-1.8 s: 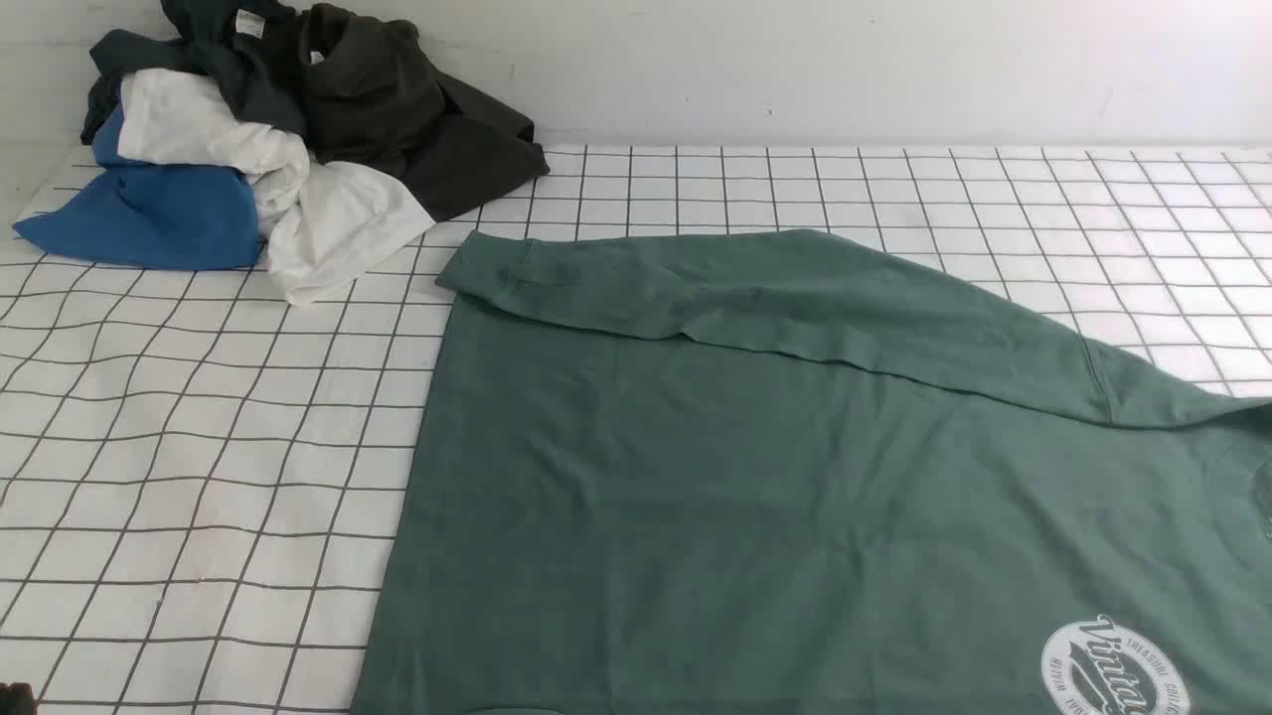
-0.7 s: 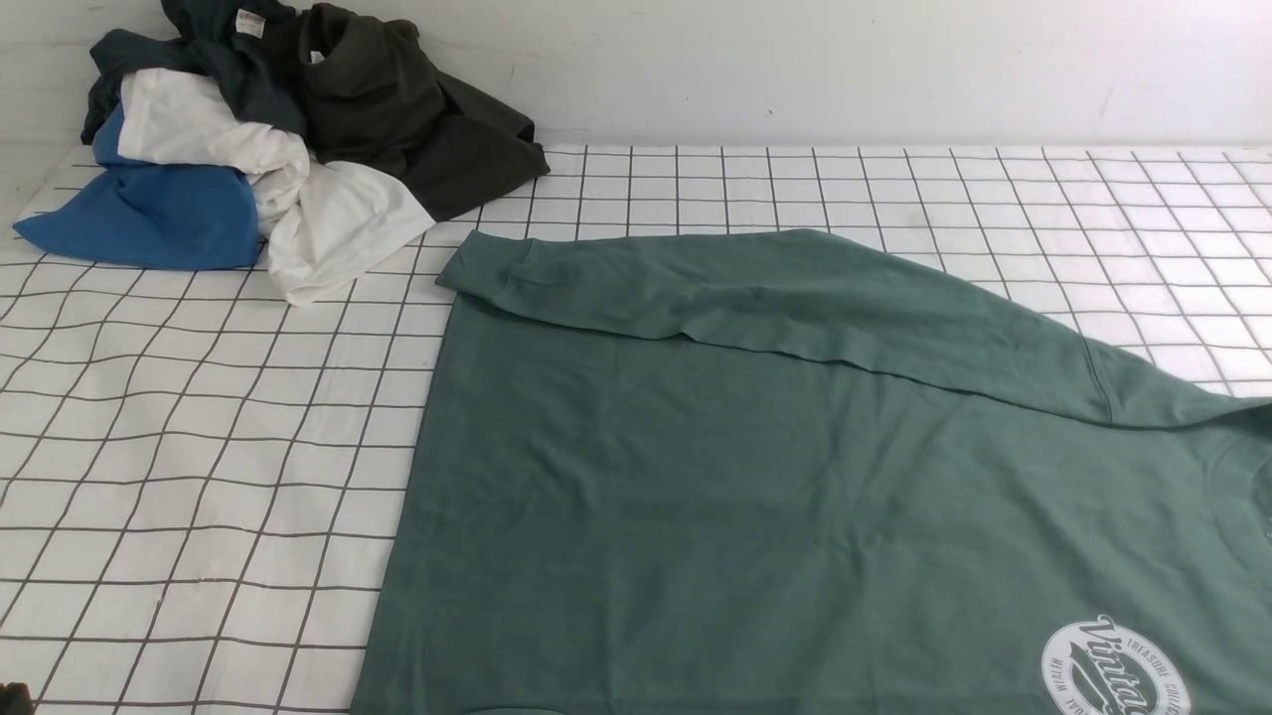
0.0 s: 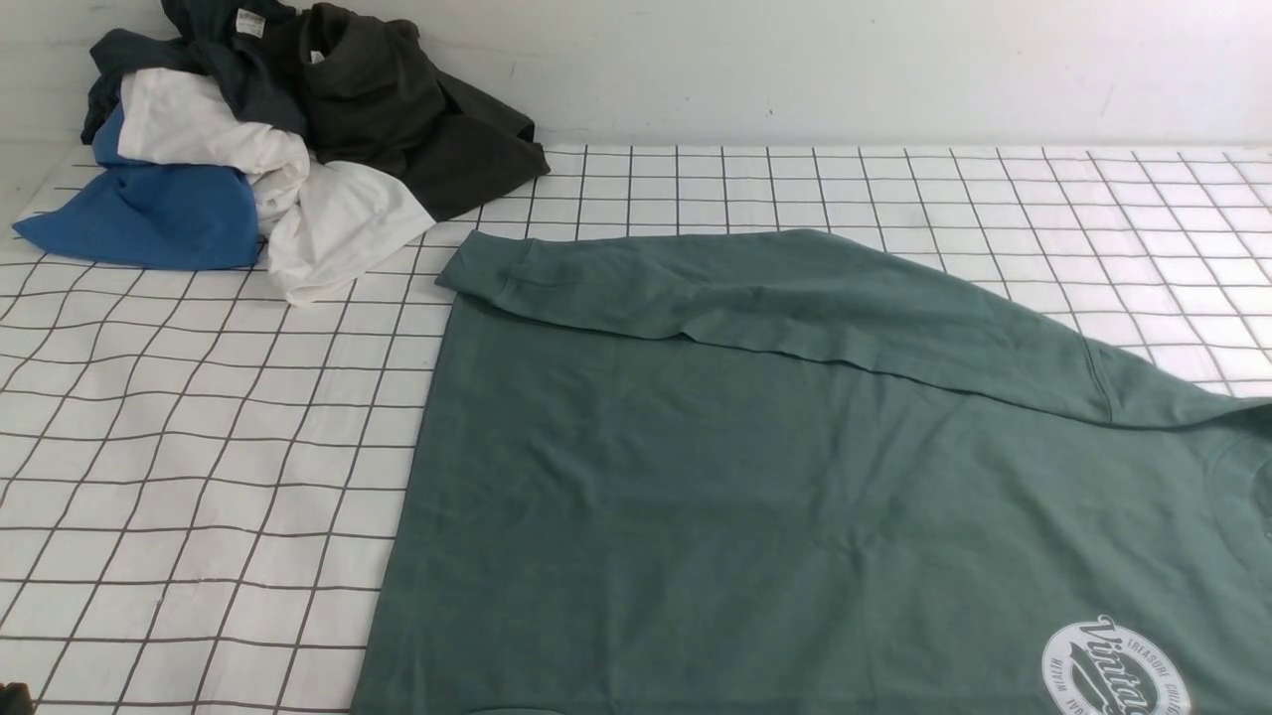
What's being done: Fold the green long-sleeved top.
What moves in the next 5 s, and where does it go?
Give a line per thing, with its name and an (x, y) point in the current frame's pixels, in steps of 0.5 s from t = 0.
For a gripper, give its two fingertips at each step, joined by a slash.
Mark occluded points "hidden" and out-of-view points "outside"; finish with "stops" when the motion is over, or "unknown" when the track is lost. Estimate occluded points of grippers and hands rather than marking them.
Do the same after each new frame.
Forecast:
robot's left gripper: (12, 709)/(12, 709) (45, 697)/(45, 697) (99, 657)/(99, 657) (48, 590)/(48, 590) (160, 569)/(161, 569) (353, 681)/outside outside outside outside (459, 466)/(465, 470) (427, 447)/(442, 456)
robot's right gripper: outside outside outside outside (1233, 549)/(1233, 549) outside outside outside outside outside outside

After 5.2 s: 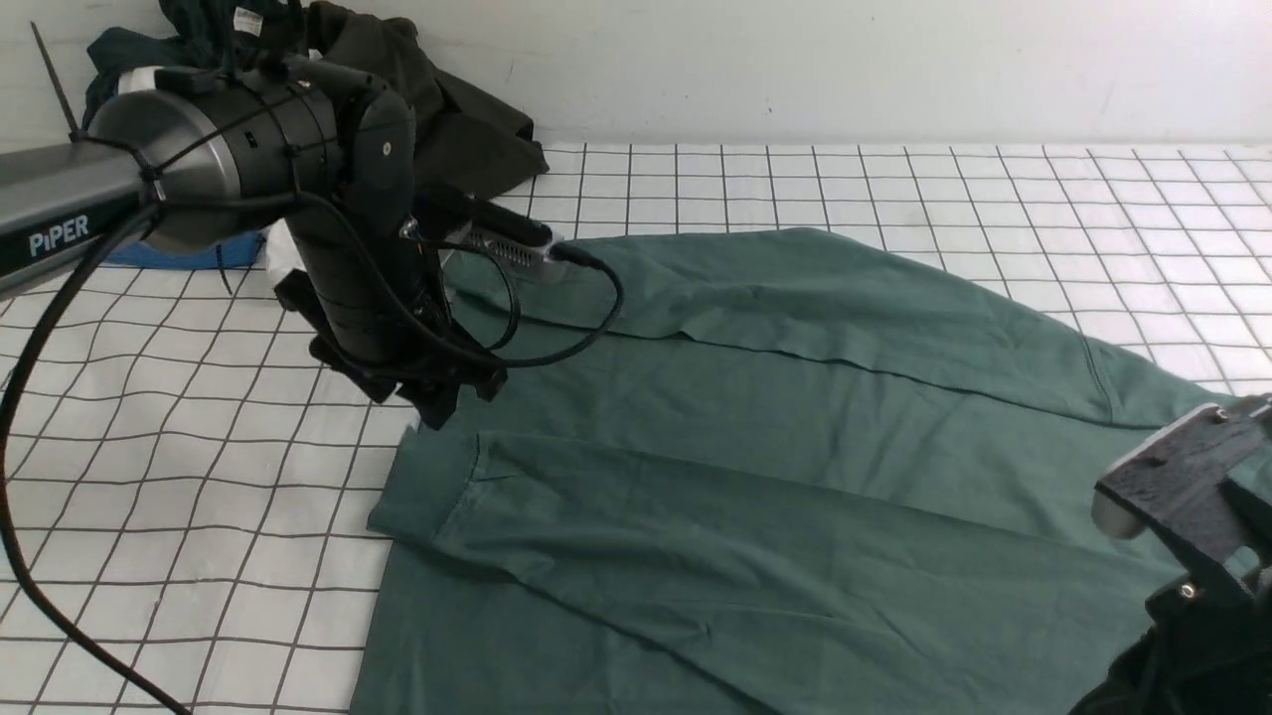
robot's left gripper: (393, 393)/(439, 416) (399, 272)/(460, 288) (432, 256)/(487, 265) (421, 277)/(470, 274) (469, 272)/(473, 272) (455, 251)/(460, 251) (401, 440)/(407, 442) (377, 539)/(415, 551) outside outside outside
robot's right gripper: outside (1122, 575)/(1122, 575) (1130, 563)/(1130, 563) (1144, 554)/(1144, 554) (1154, 549)/(1154, 549) (1178, 520)/(1178, 520) (1168, 526)/(1168, 526) (1168, 562)/(1168, 562) (1092, 657)/(1092, 657) (1140, 660)/(1140, 660) outside

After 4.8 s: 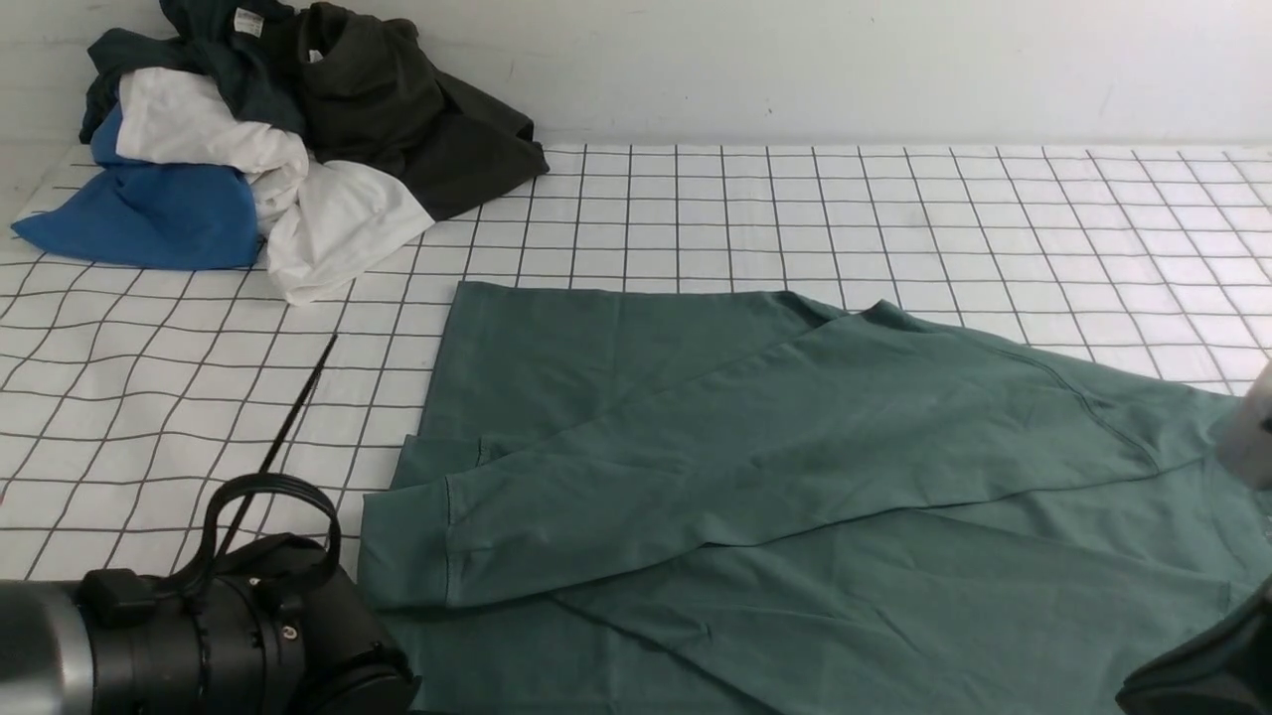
robot's left gripper: outside outside outside outside outside outside outside (306, 684)/(307, 686) (316, 686)/(317, 688) stops
robot's right gripper: (1142, 697)/(1142, 697) outside outside outside outside outside outside (1196, 712)/(1196, 712) outside outside (1178, 708)/outside

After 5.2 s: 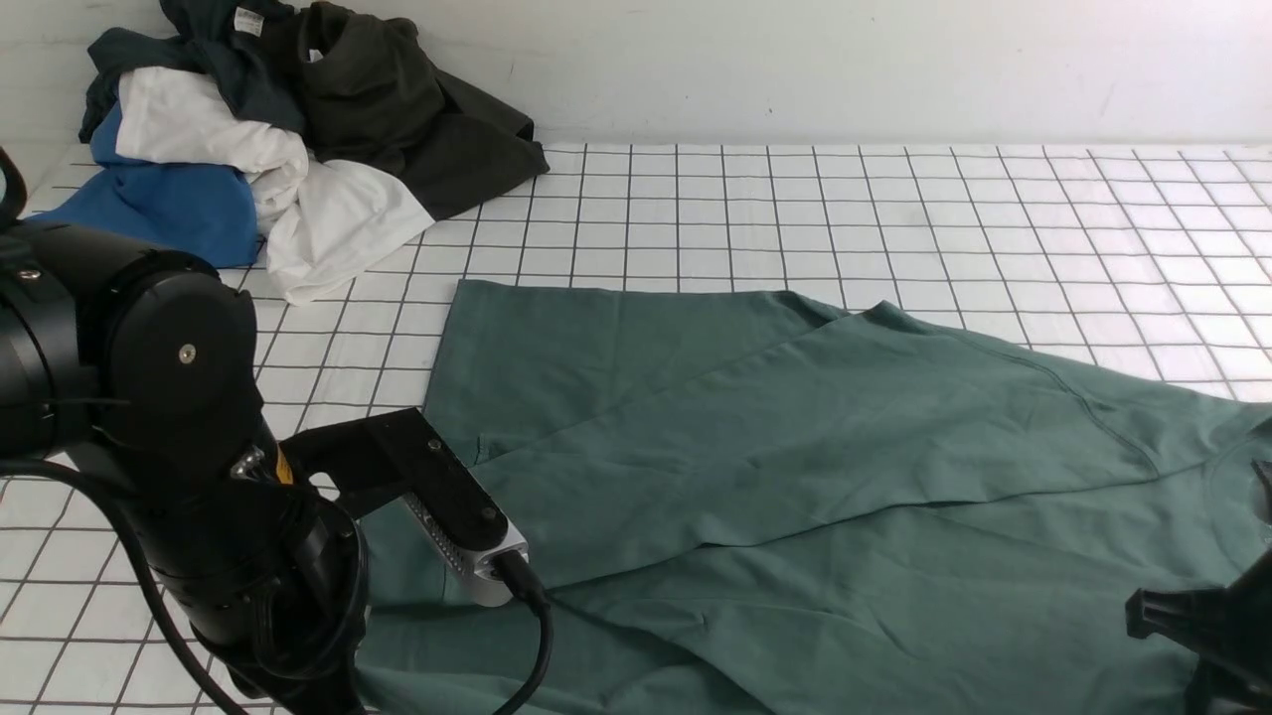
green long-sleeved top: (807, 522) (795, 475) (795, 416) (800, 398) (807, 405) (807, 405) (807, 405) (807, 403) (807, 403) (807, 403) (861, 398)
robot's left gripper: (323, 689)/(325, 691) (316, 492)/(318, 495) (364, 255)/(366, 258) (406, 265)/(414, 272) (366, 192)/(420, 211) (487, 387)/(487, 387) (507, 330)/(507, 330) (464, 265)/(464, 265) (544, 268)/(544, 268) (550, 289)/(550, 289) (528, 278)/(528, 278)
robot's right gripper: (1203, 713)/outside (1267, 498)/(1269, 498) (1162, 315)/(1163, 315) (1077, 313)/(1101, 314) (1158, 237)/(1228, 232) (1091, 224)/(1154, 224) (1071, 256)/(1132, 256) (1135, 246)/(1201, 238) (1251, 379)/outside (1249, 449)/outside outside

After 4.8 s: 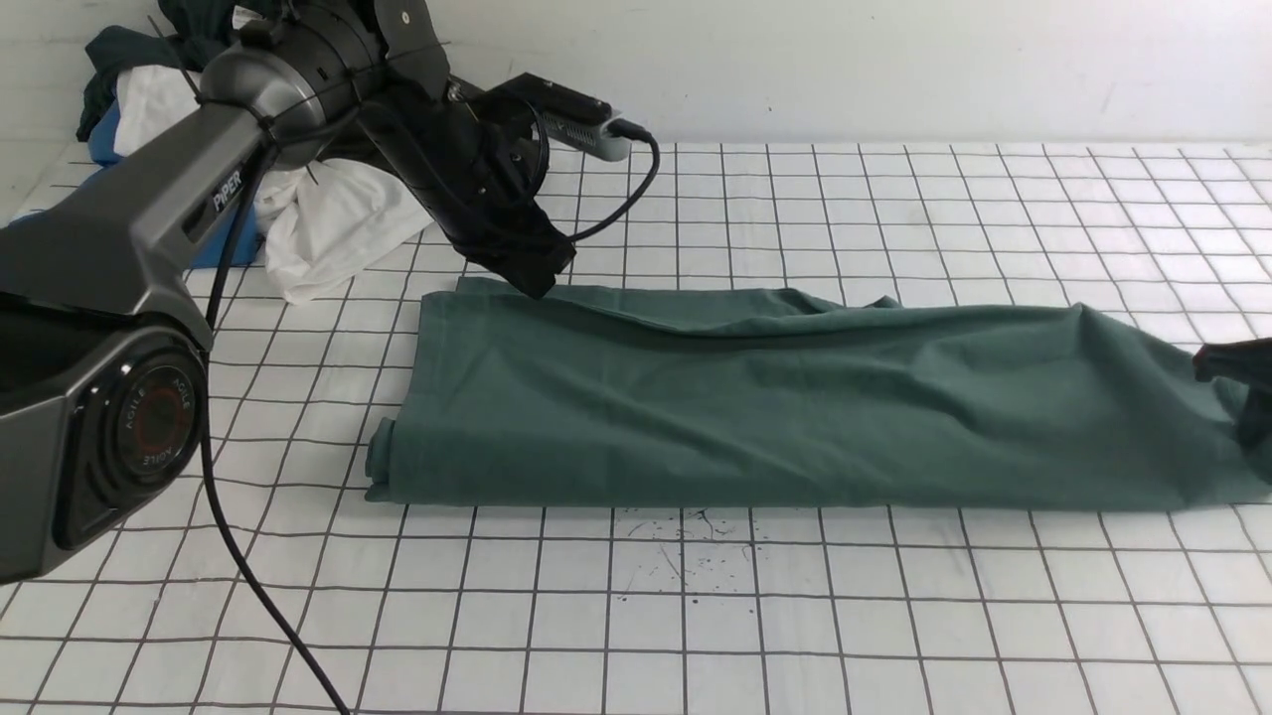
green long-sleeved top: (807, 403) (942, 389) (863, 400) (812, 407) stops
robot's left gripper: (545, 289)/(545, 289) (406, 156)/(406, 156) (385, 136)/(385, 136) (385, 138)/(385, 138) (565, 373)/(565, 373) (546, 428)/(546, 428) (270, 358)/(270, 358) outside stops
robot's right gripper: (1249, 439)/outside outside (751, 215)/(759, 211) (601, 261)/(645, 240) (953, 386)/(977, 375) (989, 427)/(989, 427) (1263, 43)/(1263, 43) outside outside outside outside

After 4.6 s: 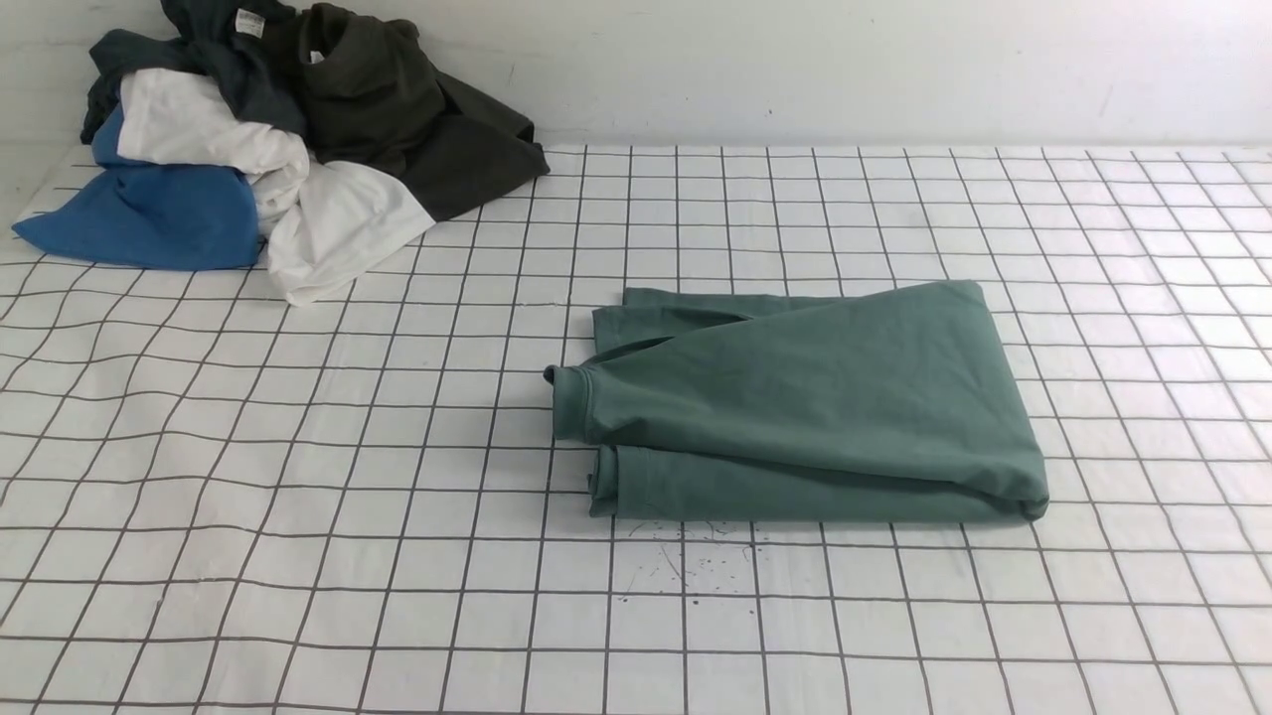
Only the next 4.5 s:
robot's left gripper: outside outside outside outside outside outside (28, 713)/(28, 713) stops

